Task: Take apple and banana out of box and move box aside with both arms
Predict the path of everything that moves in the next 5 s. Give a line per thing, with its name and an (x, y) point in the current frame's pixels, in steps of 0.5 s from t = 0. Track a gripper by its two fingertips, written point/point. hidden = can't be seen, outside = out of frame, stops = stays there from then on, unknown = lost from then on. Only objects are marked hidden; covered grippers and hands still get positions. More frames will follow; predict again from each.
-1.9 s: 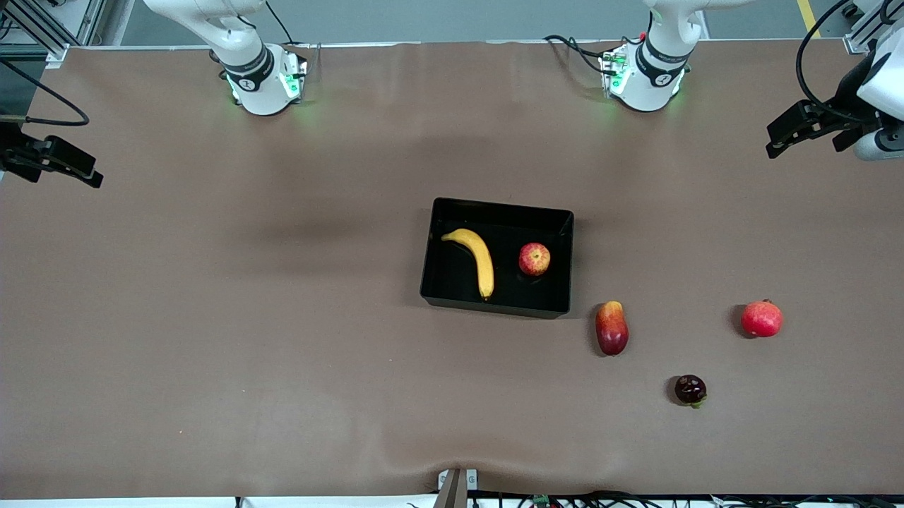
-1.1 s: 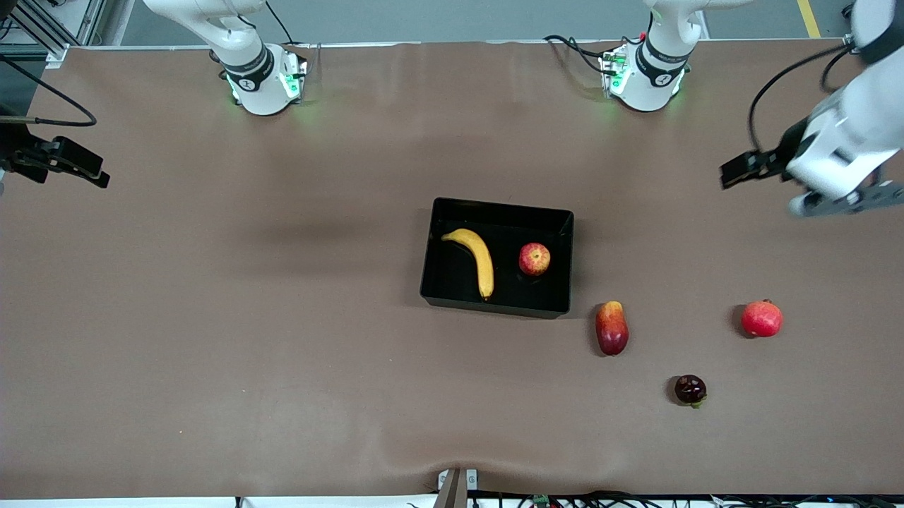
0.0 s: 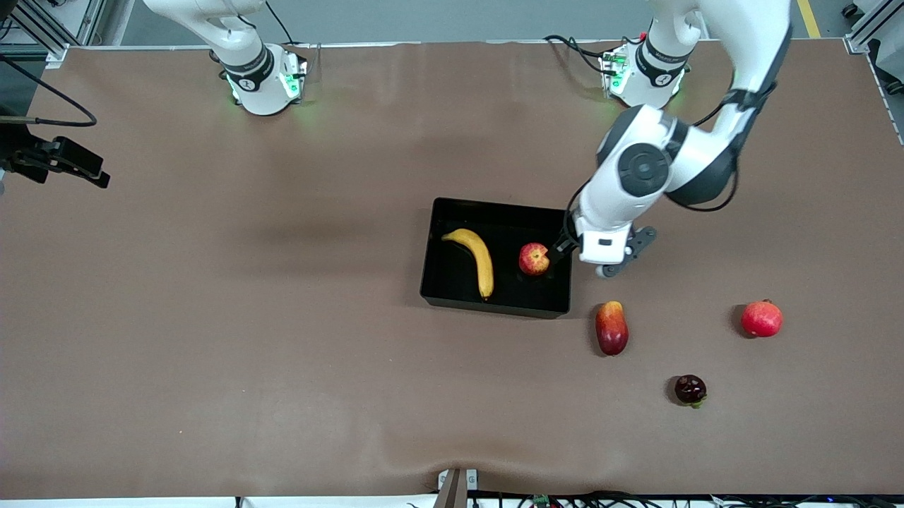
red-yellow apple: (534, 258) (534, 258) (534, 258) (534, 259) (553, 267) (627, 284) (691, 299) (710, 304) stops
robot's left gripper: (555, 255)/(585, 229) (538, 275)/(561, 245) (524, 271)/(546, 242) (525, 271)/(543, 248) (529, 277)/(548, 254) (596, 294)/(623, 273) (682, 309)/(711, 293) (700, 315)/(727, 301) (701, 310)/(726, 297) (697, 307)/(734, 291) (593, 269)/(638, 262)

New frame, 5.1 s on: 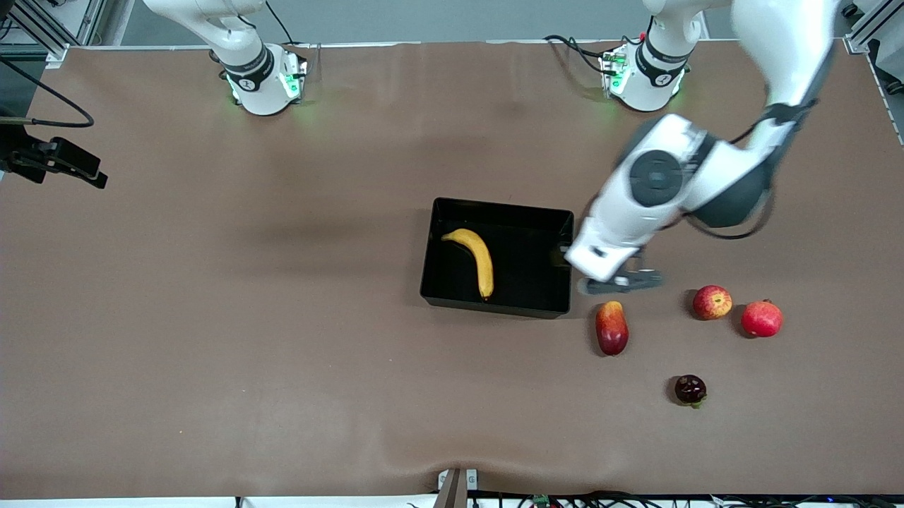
yellow banana: (476, 258) (476, 258) (474, 259) (470, 260) (466, 262) (505, 266) (579, 271) (642, 277) (666, 287) (657, 303) (655, 305)
robot's left gripper: (564, 265)/(608, 259) (494, 269)/(535, 263) (462, 276)/(500, 271) (459, 279)/(495, 274) (467, 283)/(484, 281) (470, 285)/(487, 283) (542, 293)/(561, 290) (658, 303)/(677, 303) (664, 316)/(681, 318) (652, 329)/(670, 332) (660, 333)/(700, 339)
robot's right gripper: (46, 178)/(103, 183) (46, 179)/(103, 183) (48, 179)/(105, 184) (53, 180)/(110, 184) (66, 185)/(123, 187) (127, 211)/(182, 208) (186, 240)/(234, 234) (279, 287)/(324, 276) (345, 283)/(387, 276) (389, 269)/(428, 260) (406, 269)/(437, 265)

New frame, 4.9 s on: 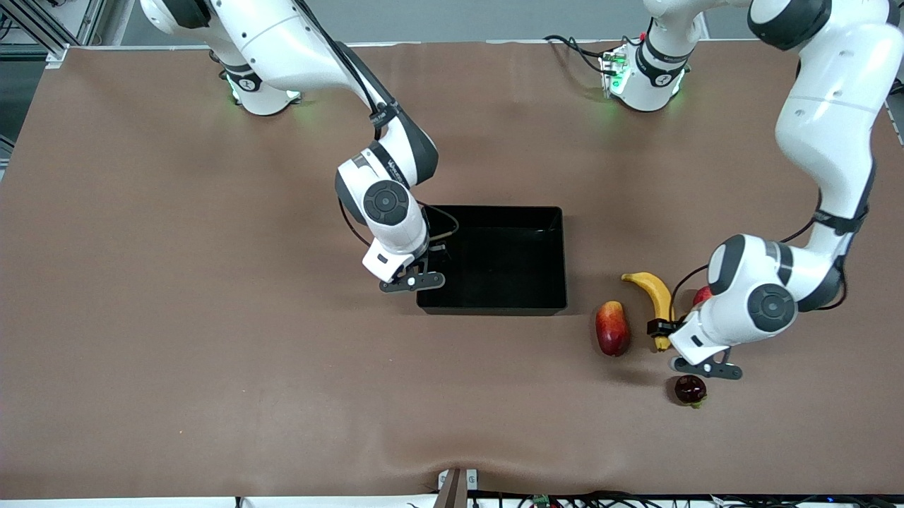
black box: (492, 260) (492, 260) (446, 265) (382, 274) (289, 291) (204, 306) (167, 314) stops
robot's left gripper: (655, 334)/(688, 338) (713, 319)/(765, 322) (760, 257)/(819, 254) (772, 200)/(834, 194) (759, 169)/(821, 164) (750, 168)/(811, 164) (750, 168)/(811, 164) (751, 168)/(812, 164) (752, 169)/(813, 164) (746, 168)/(807, 164) (741, 167)/(801, 164)
robot's right gripper: (401, 267)/(437, 262) (420, 267)/(428, 266) (390, 272)/(392, 272) (310, 284)/(312, 283) (207, 305)/(209, 305) (128, 314)/(130, 314) (97, 310)/(99, 310) (103, 312)/(106, 312) (83, 314)/(110, 314) (70, 332)/(111, 329) (86, 271)/(139, 266)

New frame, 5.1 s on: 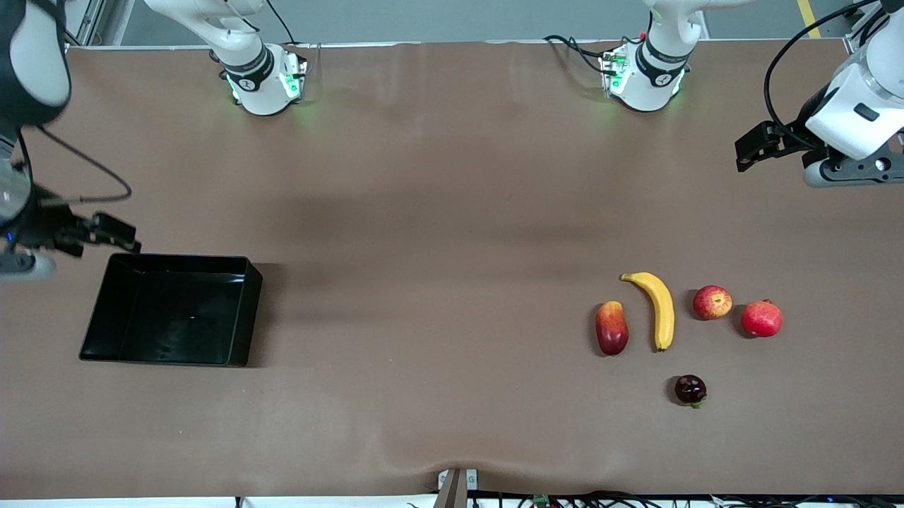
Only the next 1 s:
robot's right gripper: (83, 250)/(137, 248) (70, 199)/(121, 208) (52, 188)/(103, 199)

